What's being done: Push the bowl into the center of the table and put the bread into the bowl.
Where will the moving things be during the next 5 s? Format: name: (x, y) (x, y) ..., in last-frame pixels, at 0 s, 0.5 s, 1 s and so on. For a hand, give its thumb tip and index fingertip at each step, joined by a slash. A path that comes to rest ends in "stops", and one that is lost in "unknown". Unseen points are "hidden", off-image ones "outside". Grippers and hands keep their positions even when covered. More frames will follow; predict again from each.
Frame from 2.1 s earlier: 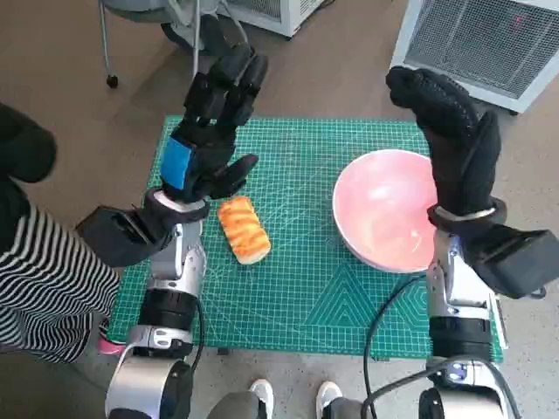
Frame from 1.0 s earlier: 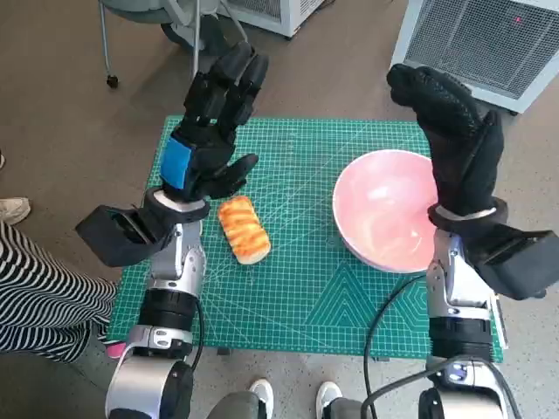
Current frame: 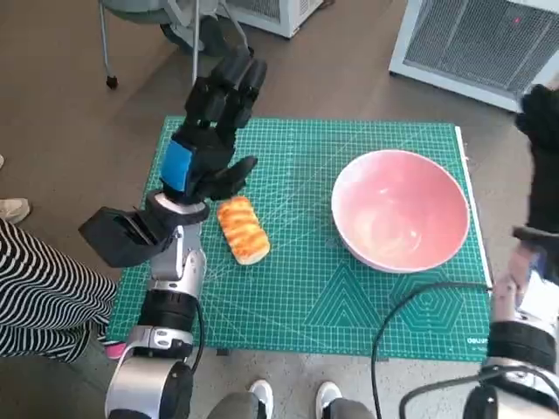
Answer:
pink bowl: (401, 211) (401, 211) (401, 211) (389, 208) (377, 204) (355, 207) (345, 208) stops
left robot hand: (253, 161)/(245, 50) (253, 159)/(244, 50) (253, 158)/(244, 50) (247, 159)/(236, 51) (241, 160)/(229, 53) (237, 161)/(222, 58) (237, 161)/(222, 57) (239, 161)/(225, 58) (248, 163)/(235, 59) (254, 163)/(241, 57) (261, 160)/(251, 48)
right robot hand: (557, 135)/(540, 90) (557, 164)/(553, 124) (557, 175)/(535, 154) (526, 168)/(493, 153) (493, 162)/(452, 153) (470, 158)/(429, 149) (462, 155)/(419, 145) (464, 151)/(420, 141) (458, 141)/(416, 133) (494, 113)/(445, 96) (526, 106)/(463, 68)

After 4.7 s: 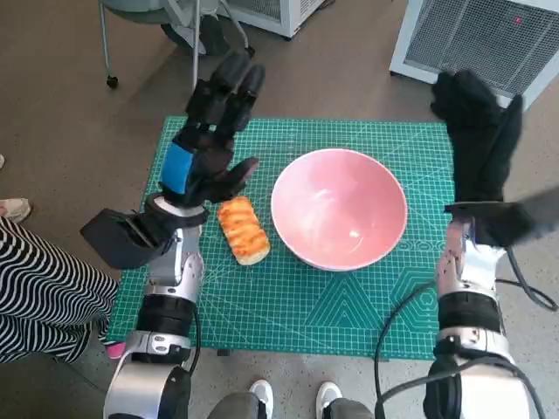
left robot hand: (255, 161)/(243, 54) (266, 159)/(257, 44) (266, 163)/(267, 47) (223, 178)/(252, 76) (200, 200)/(253, 117) (206, 225)/(267, 167) (209, 236)/(266, 192) (211, 237)/(263, 200) (215, 240)/(264, 208) (222, 238)/(266, 214) (223, 236)/(264, 219)
right robot hand: (518, 98)/(465, 73) (531, 112)/(461, 65) (512, 124)/(438, 75) (516, 123)/(443, 76) (519, 122)/(447, 76) (525, 122)/(452, 76) (533, 124)/(459, 77) (537, 127)/(463, 80) (539, 129)/(465, 83) (540, 132)/(466, 85) (540, 134)/(467, 87)

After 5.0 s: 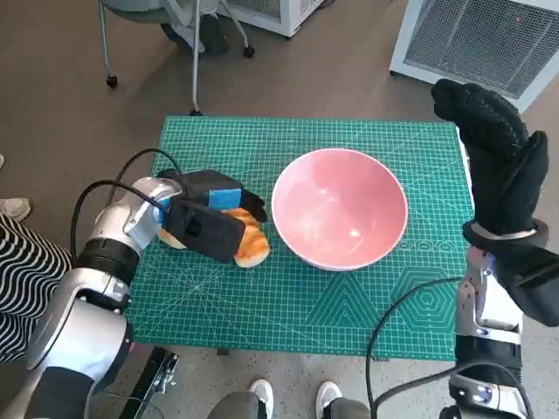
long striped bread: (243, 234) (236, 239) (237, 240) (271, 220) (310, 211) (343, 206) (355, 215) (353, 216) (345, 213) stops
left robot hand: (223, 236)/(264, 219) (216, 237)/(256, 225) (217, 235)/(256, 225) (246, 221)/(289, 200) (283, 215)/(329, 190) (318, 209)/(362, 188) (331, 217)/(371, 198) (328, 221)/(375, 189) (315, 192)/(363, 142) (250, 180)/(295, 115) (190, 186)/(231, 113)
right robot hand: (540, 134)/(467, 87) (540, 134)/(467, 87) (539, 134)/(467, 87) (537, 134)/(466, 88) (537, 134)/(466, 87) (543, 134)/(470, 88) (548, 140)/(475, 91) (550, 141)/(476, 92) (547, 142)/(473, 93) stops

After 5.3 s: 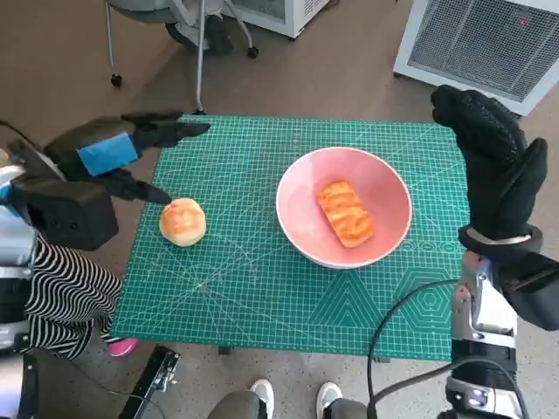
round bread bun: (181, 223) (181, 223) (181, 223) (181, 223) (180, 224) (178, 218) (178, 196) (203, 167) (264, 162) (313, 182) (318, 204)
left robot hand: (169, 200)/(208, 127) (165, 217)/(203, 144) (165, 234)/(203, 169) (172, 244)/(210, 193) (171, 245)/(208, 210) (169, 234)/(204, 208) (174, 212)/(201, 186) (198, 187)/(224, 158) (256, 183)/(285, 156) (304, 201)/(336, 179) (313, 218)/(350, 191)
right robot hand: (540, 141)/(467, 93) (538, 141)/(466, 94) (542, 141)/(470, 94) (543, 141)/(470, 94) (544, 141)/(472, 93) (544, 141)/(472, 93) (544, 141)/(472, 93) (543, 140)/(470, 93) (544, 140)/(472, 93) (552, 142)/(479, 93) (557, 142)/(484, 93)

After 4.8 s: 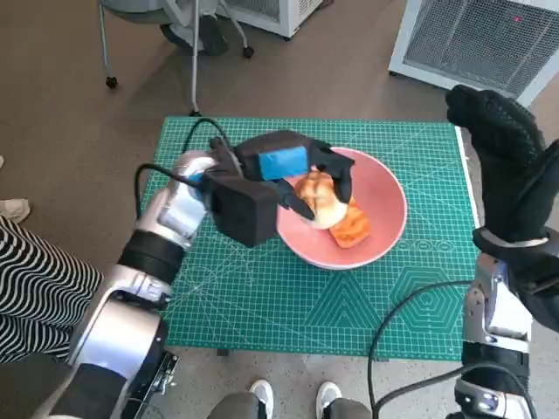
round bread bun: (321, 200) (313, 210) (307, 218) stops
left robot hand: (313, 217)/(344, 199) (313, 218)/(359, 179) (316, 213)/(371, 151) (316, 172)/(346, 69) (290, 145)/(297, 23) (275, 143)/(272, 23) (268, 146)/(259, 25) (264, 150)/(249, 29) (261, 151)/(243, 31) (259, 152)/(237, 33) (255, 151)/(232, 33)
right robot hand: (557, 143)/(485, 93) (557, 141)/(482, 91) (552, 138)/(478, 89) (538, 122)/(460, 76) (523, 92)/(442, 48) (510, 79)/(432, 42) (508, 77)/(431, 41) (508, 78)/(431, 41) (505, 82)/(430, 45) (502, 86)/(429, 50) (492, 94)/(422, 60)

